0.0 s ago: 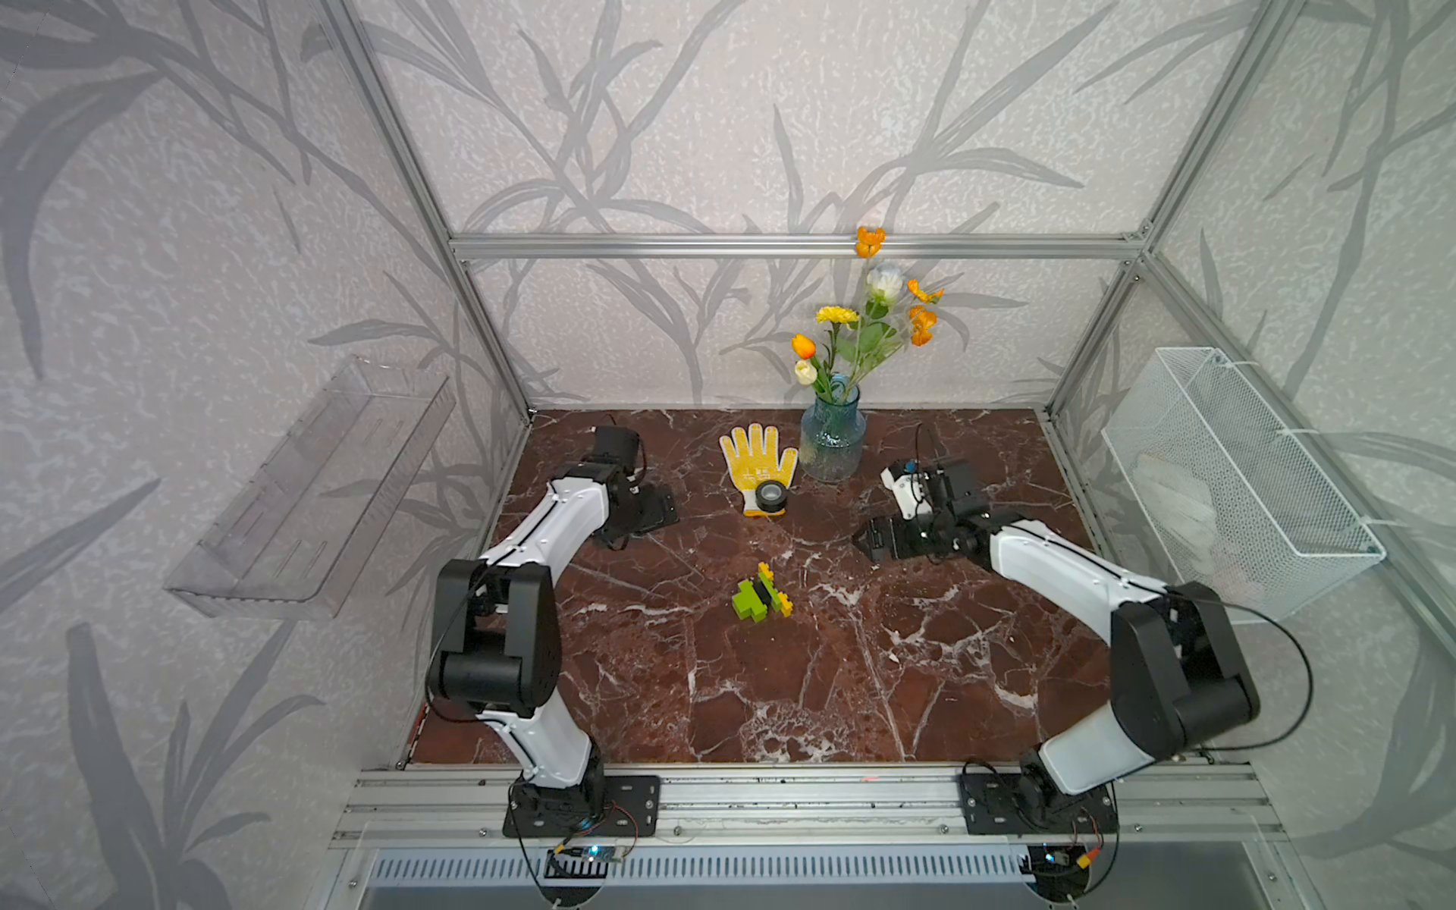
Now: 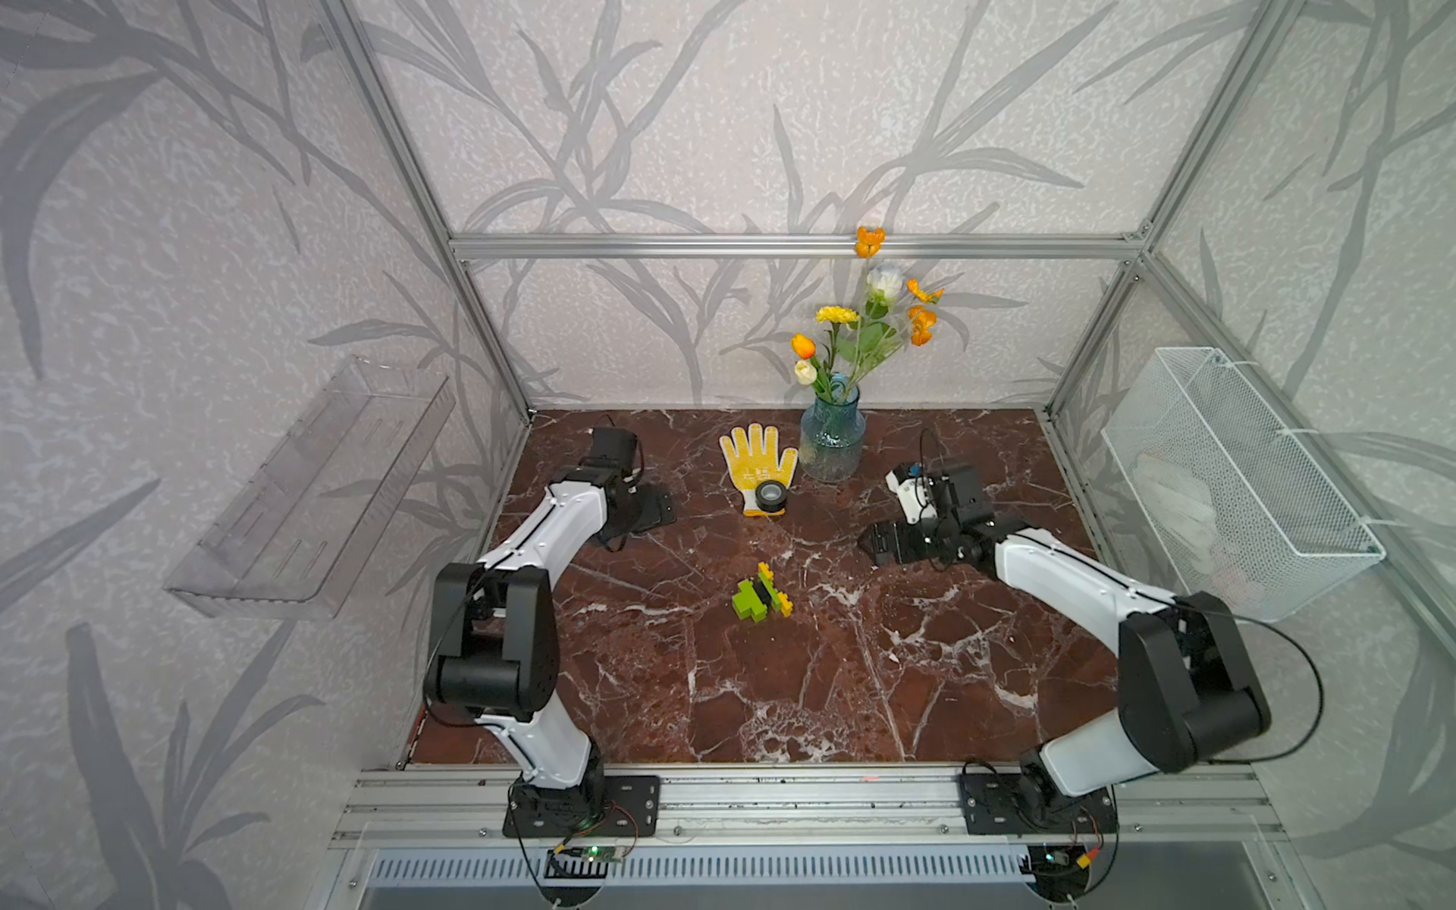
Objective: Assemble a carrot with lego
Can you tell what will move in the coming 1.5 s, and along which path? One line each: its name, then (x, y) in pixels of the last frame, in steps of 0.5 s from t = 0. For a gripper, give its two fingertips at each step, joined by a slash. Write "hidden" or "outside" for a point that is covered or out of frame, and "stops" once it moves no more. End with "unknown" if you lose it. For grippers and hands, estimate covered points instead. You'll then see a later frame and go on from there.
robot's left gripper: (615, 531)/(667, 513) (570, 544)/(626, 537) (560, 542)/(616, 529) (559, 535)/(615, 521)
robot's right gripper: (858, 543)/(903, 534) (915, 537)/(970, 526) (928, 541)/(984, 532) (933, 533)/(988, 527)

